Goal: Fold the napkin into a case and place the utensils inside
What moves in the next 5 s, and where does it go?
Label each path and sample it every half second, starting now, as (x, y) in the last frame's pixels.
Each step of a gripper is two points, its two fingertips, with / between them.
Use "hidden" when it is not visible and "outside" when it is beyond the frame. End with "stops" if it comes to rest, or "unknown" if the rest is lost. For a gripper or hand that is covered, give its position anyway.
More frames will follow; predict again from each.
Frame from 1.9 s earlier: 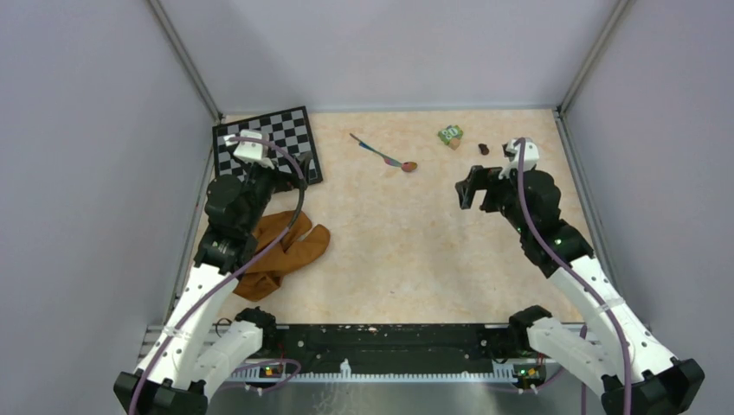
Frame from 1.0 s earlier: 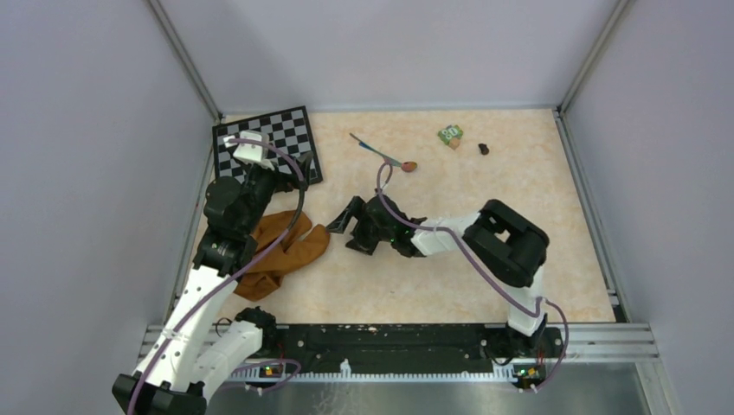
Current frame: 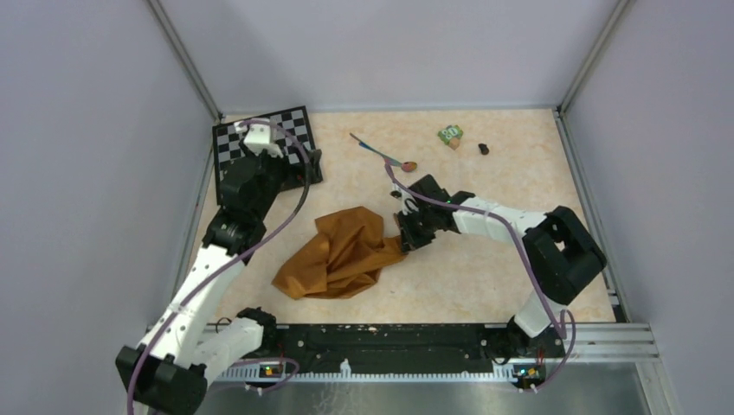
brown cloth napkin: (341, 255) (364, 253) (376, 253) (372, 254) (368, 236) (303, 198) (384, 240) (423, 254) (426, 256) (425, 256) (439, 248)
robot's left gripper: (286, 149)/(319, 151) (330, 242)/(358, 244) (337, 246)/(355, 247) (336, 243)/(336, 243) (319, 209)/(319, 209) (311, 138)/(311, 138) (424, 169)/(431, 171) (380, 222)/(408, 229) (334, 257)/(362, 250) (344, 261)/(369, 249) (357, 241)/(380, 235)
robot's right gripper: (401, 251)/(401, 251) (424, 238)/(424, 238) (433, 228)/(452, 223) (358, 240)/(375, 232) (392, 205)/(392, 205) (406, 141)/(415, 137) (469, 181)/(483, 181) (453, 220)/(471, 221) (442, 246)/(461, 253) (445, 253)/(445, 253) (476, 196)/(476, 196)

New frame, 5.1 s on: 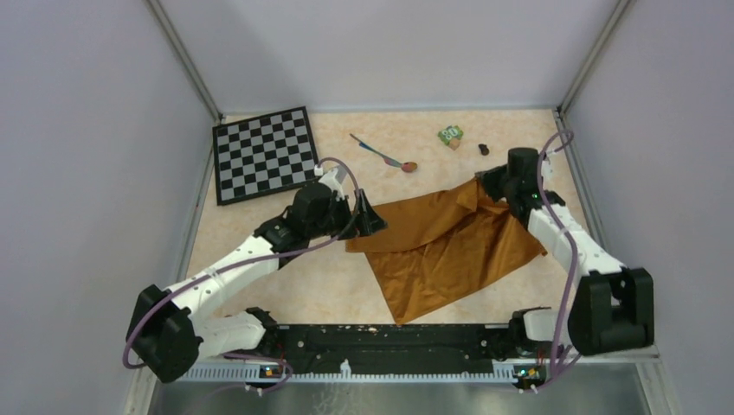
brown cloth napkin: (445, 245) (454, 238) (454, 238) (454, 238) (454, 238) (453, 238) (454, 238) (455, 237) (457, 236) (459, 232) (462, 227)
robot's left gripper: (361, 228)/(386, 224) (358, 225)/(385, 224) (347, 232)/(374, 228) (337, 226)/(365, 222) (332, 228)/(361, 224) (327, 226)/(356, 223) (341, 231)/(368, 227) (365, 249)/(384, 242) (375, 241)/(391, 234) (379, 235)/(393, 229) (377, 241)/(394, 234)
robot's right gripper: (479, 174)/(479, 174) (485, 148)/(501, 157) (439, 152)/(460, 156) (385, 169)/(405, 170) (387, 162)/(405, 163) (390, 154)/(404, 154) (386, 156)/(407, 151) (464, 154)/(486, 162) (496, 180)/(509, 194) (501, 169)/(510, 179) (504, 158)/(514, 167)

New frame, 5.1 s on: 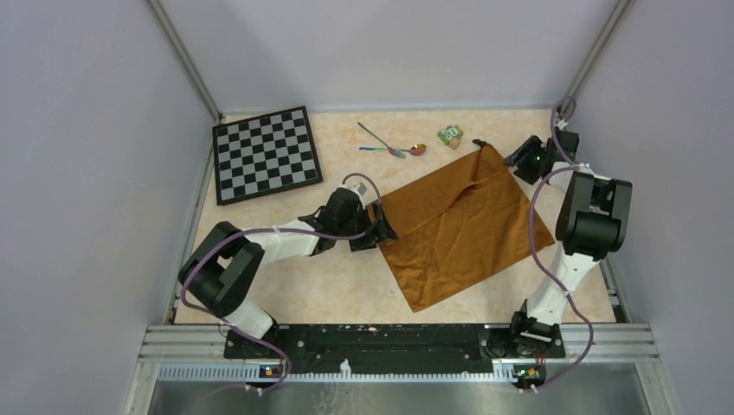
brown cloth napkin: (463, 226) (445, 241) (438, 248) (438, 248) (438, 248) (438, 248) (438, 247) (437, 245) (422, 227) (411, 213) (405, 227)
robot's left gripper: (377, 244)/(398, 237) (360, 243)/(385, 238) (388, 269)/(407, 267) (378, 267)/(401, 262) (348, 230)/(372, 223) (360, 219)/(378, 214) (372, 216)/(385, 212) (376, 217)/(376, 217) (339, 183)/(339, 183) (275, 174)/(275, 174) (313, 153)/(313, 153)
robot's right gripper: (504, 163)/(514, 173) (452, 208)/(464, 218) (492, 194)/(507, 208) (480, 203)/(486, 210) (482, 202)/(482, 202) (480, 202)/(480, 202) (480, 201)/(480, 201) (485, 191)/(485, 191) (515, 158)/(515, 158) (549, 154)/(549, 154) (519, 147)/(519, 147)

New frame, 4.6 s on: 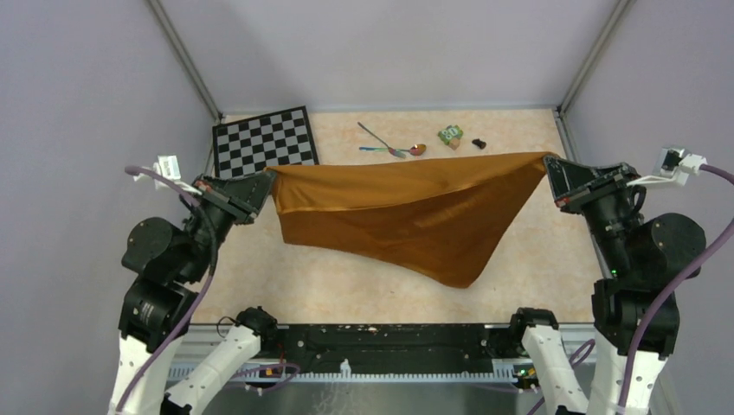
brown cloth napkin: (411, 212) (403, 230) (396, 243) (395, 246) (395, 246) (395, 246) (395, 246) (394, 240) (395, 235) (399, 235) (404, 234)
robot's left gripper: (274, 169)/(274, 169) (322, 165)/(322, 165) (312, 175)/(338, 159) (322, 212)/(343, 200) (327, 206)/(341, 196) (327, 205)/(340, 195) (338, 194)/(338, 194) (338, 140)/(342, 136) (324, 172)/(345, 158) (347, 250)/(372, 245) (344, 270)/(368, 263)
robot's right gripper: (548, 152)/(548, 152) (505, 165)/(505, 165) (458, 159)/(479, 163) (386, 182)/(399, 187) (407, 213)/(410, 214) (417, 220)/(417, 220) (417, 220)/(417, 220) (432, 216)/(432, 216) (460, 202)/(475, 208) (431, 236)/(448, 239) (437, 232)/(454, 235)

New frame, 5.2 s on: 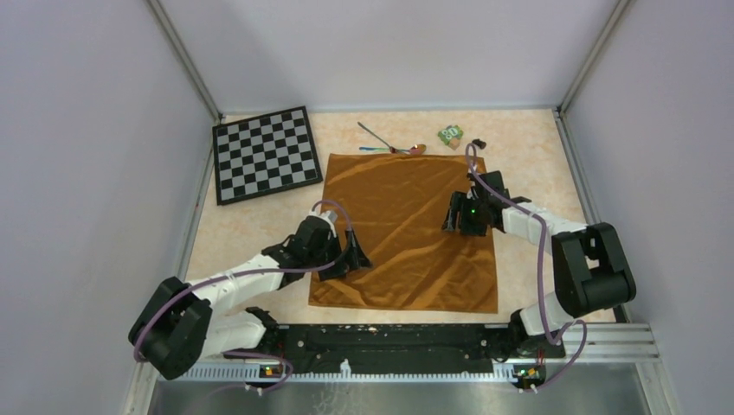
robot's left gripper: (347, 273)/(371, 265) (349, 277)/(372, 268) (348, 269)/(372, 260) (354, 259)/(378, 254) (358, 259)/(381, 256) (356, 257)/(379, 255) (356, 256)/(379, 255) (354, 252)/(377, 252) (354, 252)/(377, 252) (352, 252)/(375, 251) (347, 260)/(372, 253)
robot's right gripper: (444, 229)/(461, 232) (446, 233)/(463, 236) (452, 235)/(472, 238) (471, 249)/(496, 260) (463, 246)/(485, 257) (467, 228)/(492, 238) (503, 276)/(520, 287) (502, 287)/(514, 298) (502, 287)/(516, 299) (502, 289)/(514, 300) (502, 292)/(505, 295)

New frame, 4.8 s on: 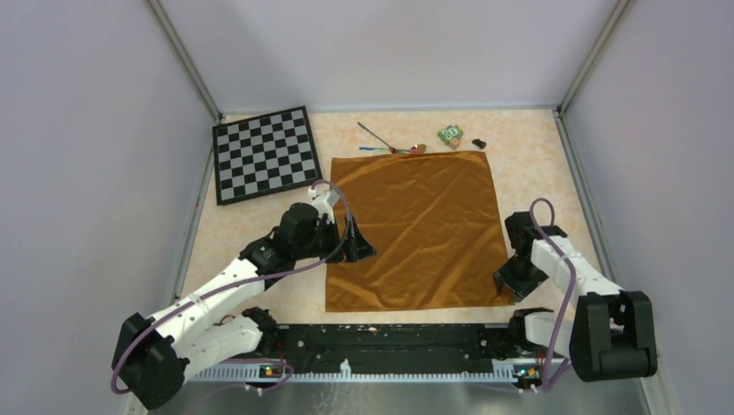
robot's left gripper: (351, 252)/(375, 251) (341, 275)/(367, 263) (338, 275)/(364, 260) (364, 257)/(388, 250) (360, 262)/(385, 257) (360, 261)/(384, 257) (360, 260)/(383, 255) (359, 261)/(382, 257) (358, 260)/(381, 256) (354, 265)/(378, 259) (343, 302)/(363, 288)
robot's right gripper: (501, 291)/(511, 301) (503, 291)/(503, 291) (503, 273)/(515, 285) (473, 255)/(485, 265) (446, 226)/(462, 233) (472, 248)/(489, 254) (473, 251)/(490, 254) (470, 245)/(486, 247) (469, 248)/(483, 250) (476, 249)/(476, 249) (471, 246)/(471, 246)

